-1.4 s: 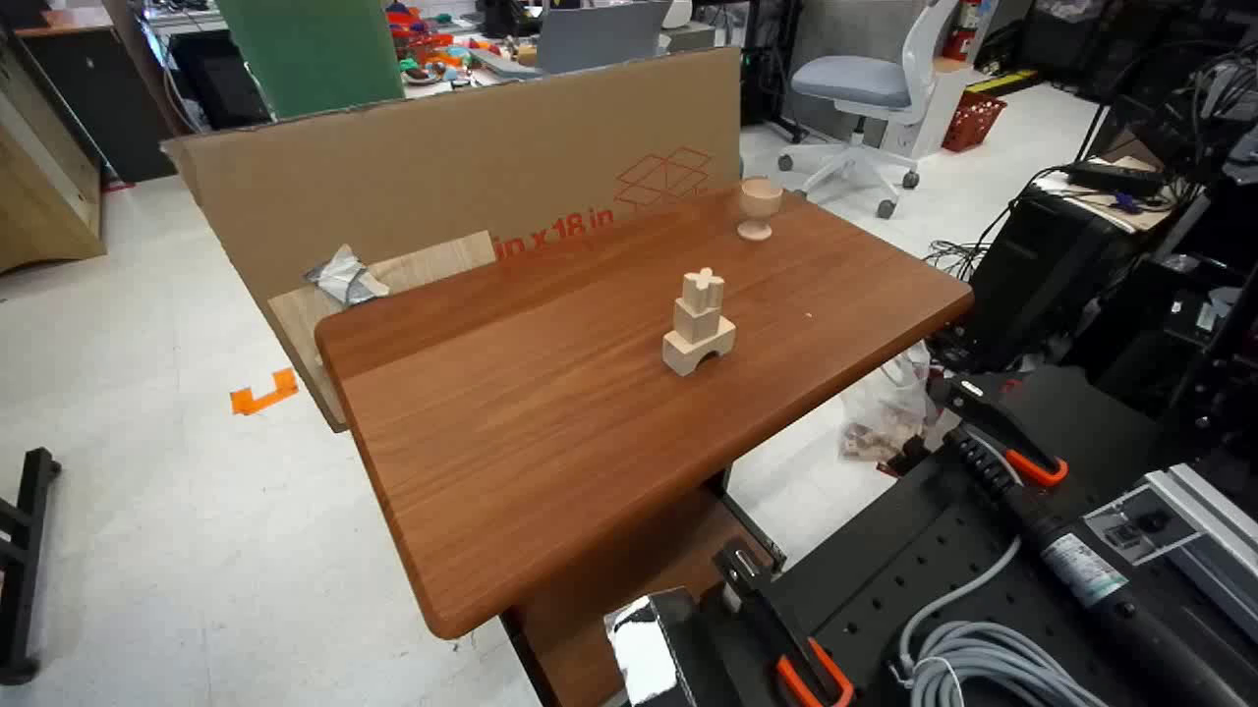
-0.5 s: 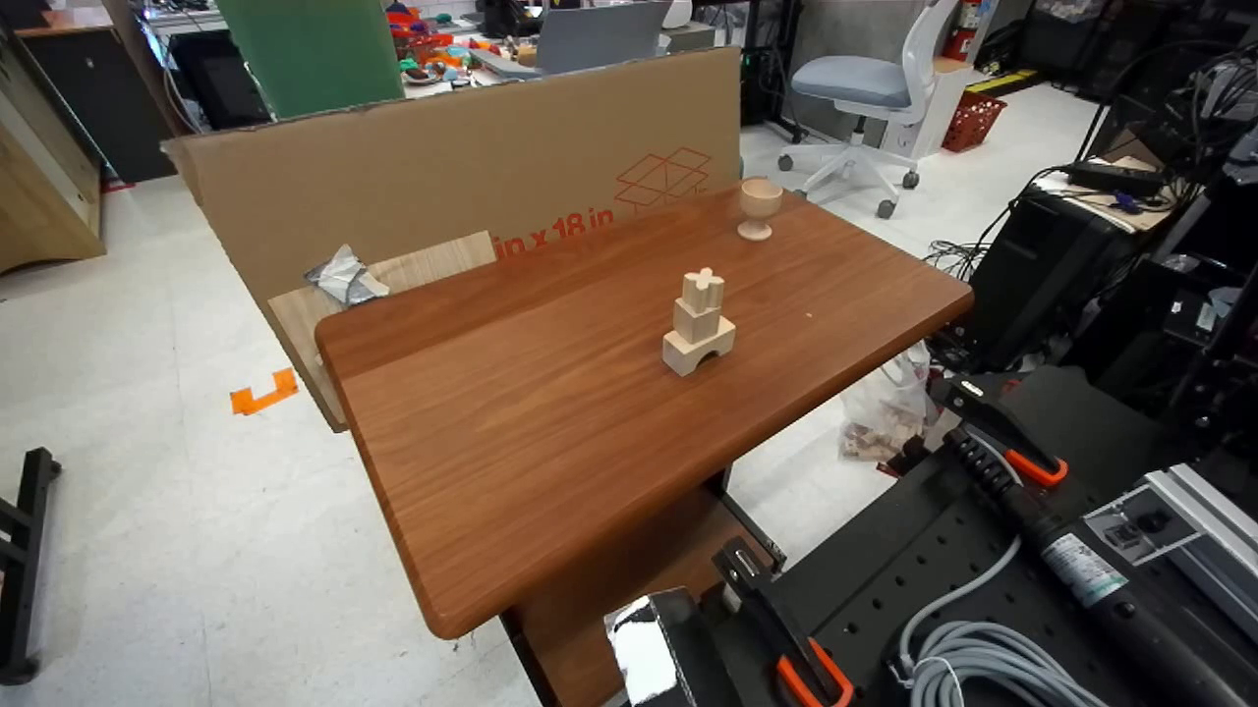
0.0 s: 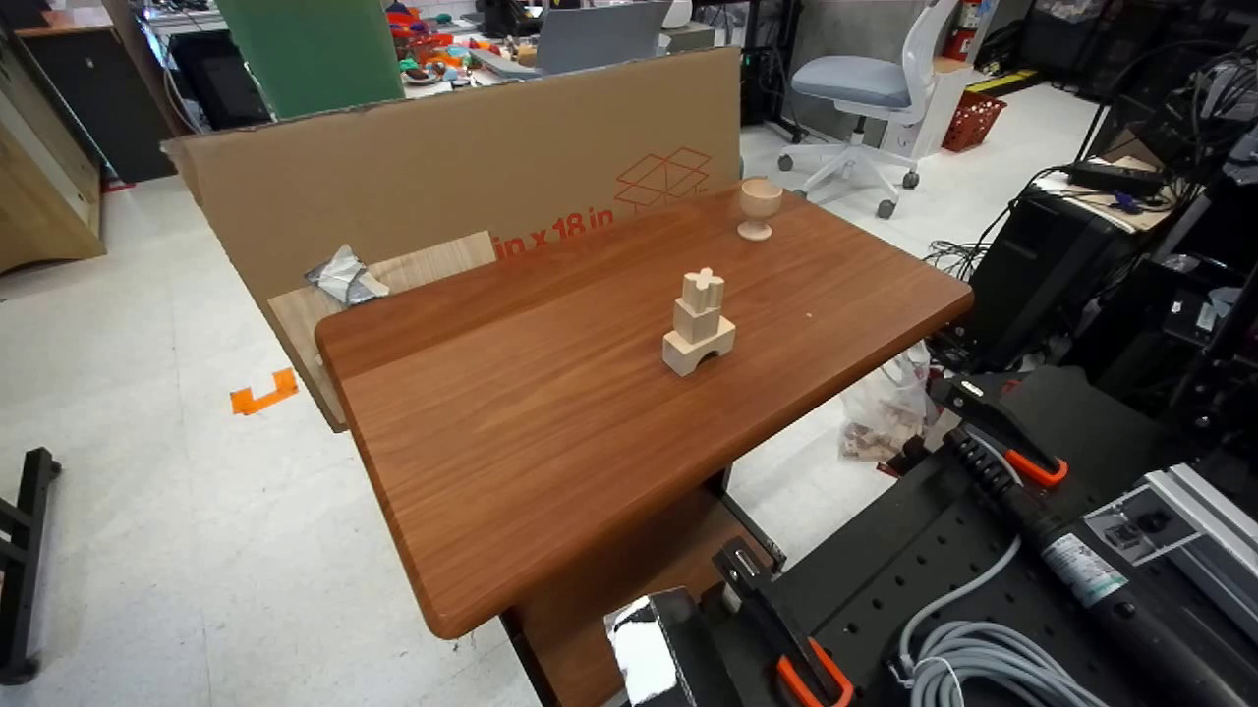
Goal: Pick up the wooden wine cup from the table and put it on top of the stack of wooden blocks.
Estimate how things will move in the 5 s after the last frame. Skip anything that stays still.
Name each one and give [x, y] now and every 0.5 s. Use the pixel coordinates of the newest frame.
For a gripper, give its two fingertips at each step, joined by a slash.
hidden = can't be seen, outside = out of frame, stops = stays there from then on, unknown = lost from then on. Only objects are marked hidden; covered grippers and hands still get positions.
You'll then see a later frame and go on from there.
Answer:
gripper: outside outside outside outside outside [823, 71]/[718, 55] [821, 130]/[729, 123] [849, 169]/[766, 179] [856, 159]/[779, 182] [812, 165]/[740, 187] [799, 173]/[730, 196]

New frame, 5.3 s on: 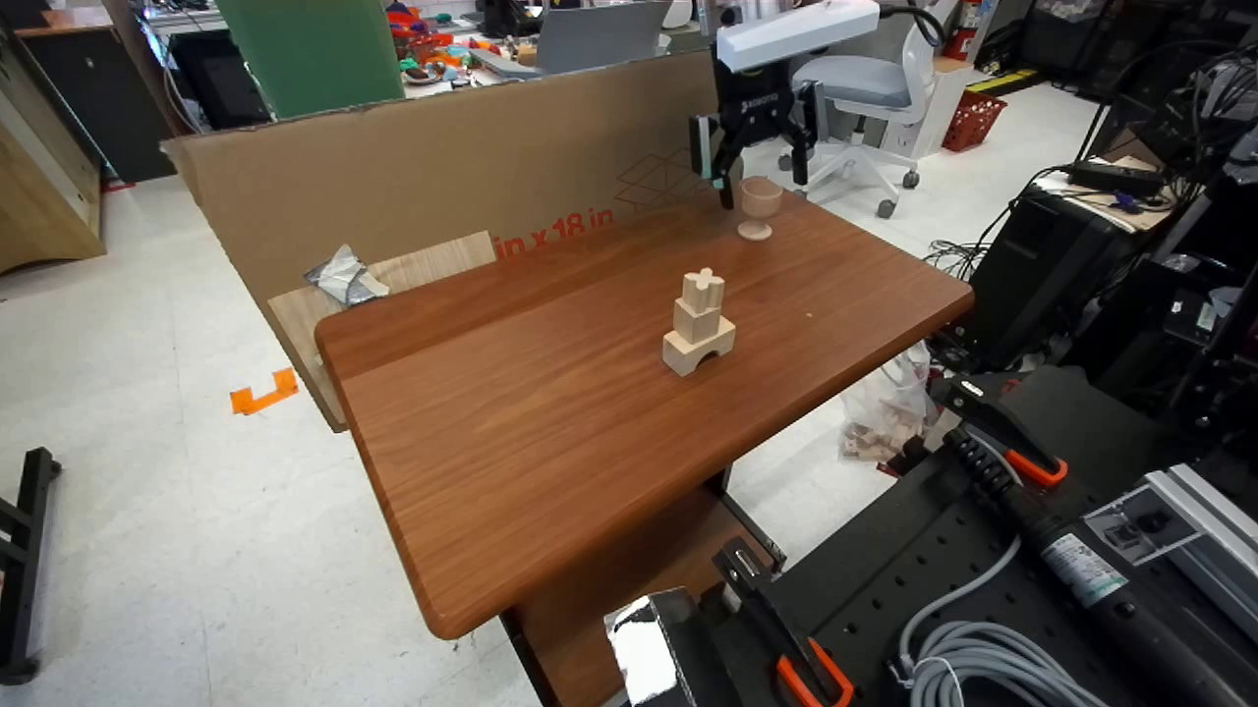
wooden wine cup: [759, 206] [759, 196] [757, 184] [742, 168] [717, 180] [714, 187] [712, 198] [709, 211] [707, 223] [705, 233] [703, 238]
gripper: [800, 184]/[733, 208] [790, 202]/[751, 216] [789, 177]/[750, 191] [781, 160]/[738, 175] [751, 174]/[704, 191] [753, 181]/[704, 199] [752, 197]/[702, 217] [749, 208]/[697, 229] [750, 215]/[696, 235] [747, 230]/[691, 251] [758, 227]/[679, 253]

